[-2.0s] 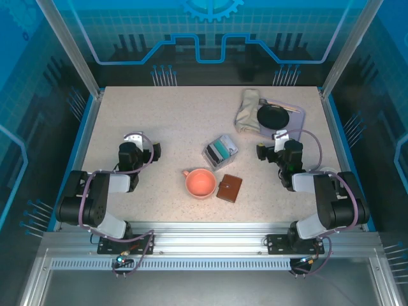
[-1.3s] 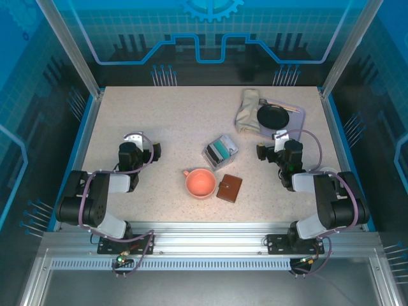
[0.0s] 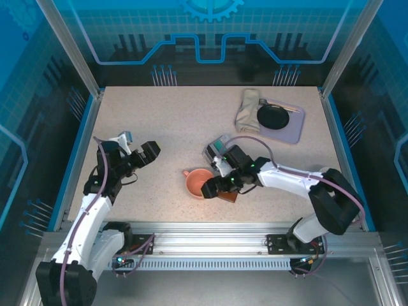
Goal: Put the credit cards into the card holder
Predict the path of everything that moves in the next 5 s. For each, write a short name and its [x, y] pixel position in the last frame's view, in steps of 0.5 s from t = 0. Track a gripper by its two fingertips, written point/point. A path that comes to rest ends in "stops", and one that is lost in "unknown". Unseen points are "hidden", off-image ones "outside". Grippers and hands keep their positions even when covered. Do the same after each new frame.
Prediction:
orange cup: [200, 183] [182, 180] [165, 178] [155, 177] [143, 177] [130, 178] stops
brown leather card holder: [229, 188] [229, 188] [229, 188] [229, 188] [229, 188] [229, 188] [229, 188] [229, 189] [227, 189] [224, 190] [218, 192]
robot's left gripper: [143, 154]/[158, 145] [130, 146]/[148, 137] [136, 144]/[155, 136] [196, 178]/[216, 178] [178, 179]/[199, 176] [158, 175]/[178, 167] [170, 175]/[189, 169] [183, 182]/[200, 178] [187, 182]/[203, 177] [190, 182]/[207, 176] [187, 186]/[203, 180]
robot's right gripper: [204, 195]/[219, 191] [167, 183]/[183, 180] [179, 184]/[196, 179] [249, 168]/[271, 173] [244, 176]/[266, 181] [234, 188]/[255, 190] [226, 182]/[243, 182] [227, 180]/[241, 180] [229, 180]/[243, 180] [226, 184]/[237, 185] [219, 202]/[230, 203]

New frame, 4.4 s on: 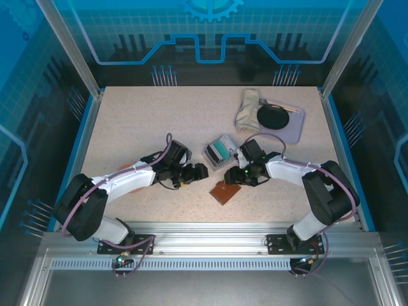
brown leather card holder: [226, 190] [220, 192] [213, 193] [210, 195] [210, 194] [211, 191] [211, 190] stops
robot's left gripper: [190, 182]/[206, 176] [189, 185]/[205, 179] [179, 192]/[194, 184] [191, 196]/[202, 187] [199, 193]/[207, 186] [203, 189]/[207, 185] [206, 184]/[207, 184] stops
robot's right gripper: [227, 182]/[238, 182] [222, 201]/[233, 201] [214, 194]/[226, 193] [217, 191]/[223, 191] [216, 196]/[222, 196] [216, 196]/[222, 196] [216, 186]/[223, 185] [211, 188]/[219, 187] [226, 184]/[232, 183] [220, 179]/[231, 178] [223, 184]/[229, 184]

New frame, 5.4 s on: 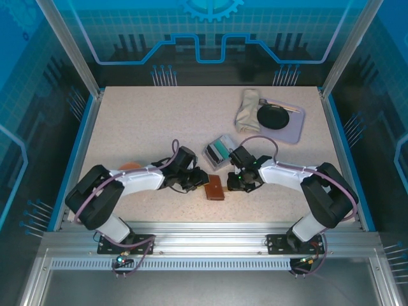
robot's left gripper: [205, 184]/[208, 182] [196, 183]/[204, 180] [195, 157]/[204, 150] [202, 154]/[210, 147] [183, 157]/[191, 148] [177, 159]/[185, 150] stops
robot's right gripper: [231, 187]/[234, 187] [232, 173]/[245, 173] [229, 137]/[244, 137] [225, 143]/[236, 140] [210, 152]/[220, 146] [210, 156]/[218, 150] [213, 153]/[220, 147] [215, 152]/[220, 147] [215, 150]/[221, 146] [214, 153]/[220, 147] [215, 154]/[222, 148]

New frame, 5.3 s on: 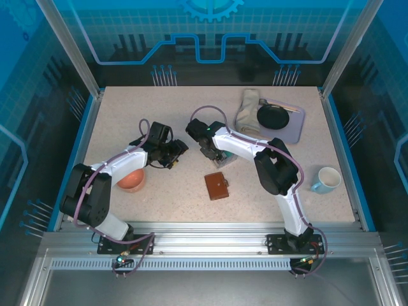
clear plastic box of cards: [222, 151] [224, 150] [225, 149] [227, 148] [229, 147] stops
black credit card: [216, 154] [217, 153] [218, 153] [220, 148] [221, 140] [223, 133] [224, 129] [225, 142] [227, 168] [228, 184] [230, 183]
robot's left gripper: [177, 160]/[185, 151] [177, 161]/[186, 151] [177, 161]/[186, 152] [177, 161]/[186, 152] [189, 151]/[197, 140] [217, 135]/[222, 126] [220, 131]/[220, 129] [217, 137]/[221, 131] [194, 172]/[204, 164] [198, 185]/[208, 178] [204, 186]/[212, 181]
robot's right gripper: [216, 152]/[222, 147] [218, 151]/[222, 147] [219, 149]/[223, 146] [220, 144]/[220, 144] [228, 136]/[228, 136] [228, 132]/[228, 132] [228, 129]/[229, 130] [231, 133]/[232, 133] [226, 179]/[226, 179] [233, 183]/[233, 183] [231, 183]/[231, 183]

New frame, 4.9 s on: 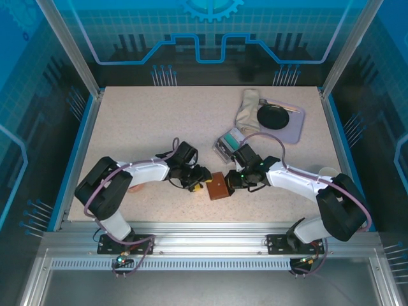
brown leather card holder: [218, 185] [222, 183] [225, 183] [224, 182] [226, 182] [234, 181] stops
black credit card: [229, 184] [233, 182] [233, 176] [232, 174] [228, 173] [230, 175] [244, 176] stops
robot's left gripper: [202, 187]/[210, 181] [211, 182]/[221, 176] [215, 181]/[227, 174] [215, 179]/[230, 171] [219, 177]/[229, 171] [221, 176]/[224, 174] [220, 177]/[220, 177] stops
robot's right gripper: [232, 183]/[232, 183] [235, 181]/[235, 181] [233, 176]/[233, 176] [234, 174]/[234, 174] [231, 173]/[231, 173] [234, 174]/[234, 174] [245, 176]/[245, 176] stops

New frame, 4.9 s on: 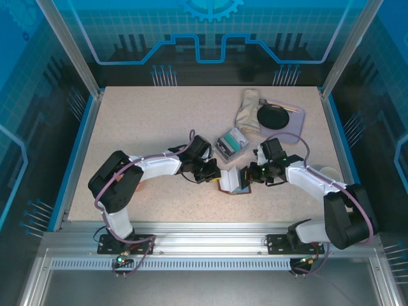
black credit card: [244, 177] [246, 177] [247, 178] [241, 176] [234, 175] [230, 179] [228, 179] [239, 174] [248, 174] stops
robot's left gripper: [220, 178]/[220, 178] [220, 179]/[220, 178] [219, 179]/[220, 179] [219, 179]/[219, 179] [218, 181]/[218, 181] [209, 184]/[216, 181] [210, 183]/[215, 181] [214, 182]/[215, 181] stops
robot's right gripper: [247, 177]/[247, 177] [251, 175]/[251, 175] [251, 177]/[251, 177] [244, 176]/[244, 176] [234, 176]/[234, 176] [232, 180]/[232, 180] [231, 179]/[231, 179] [243, 170]/[243, 170] [251, 173]/[251, 173] stops

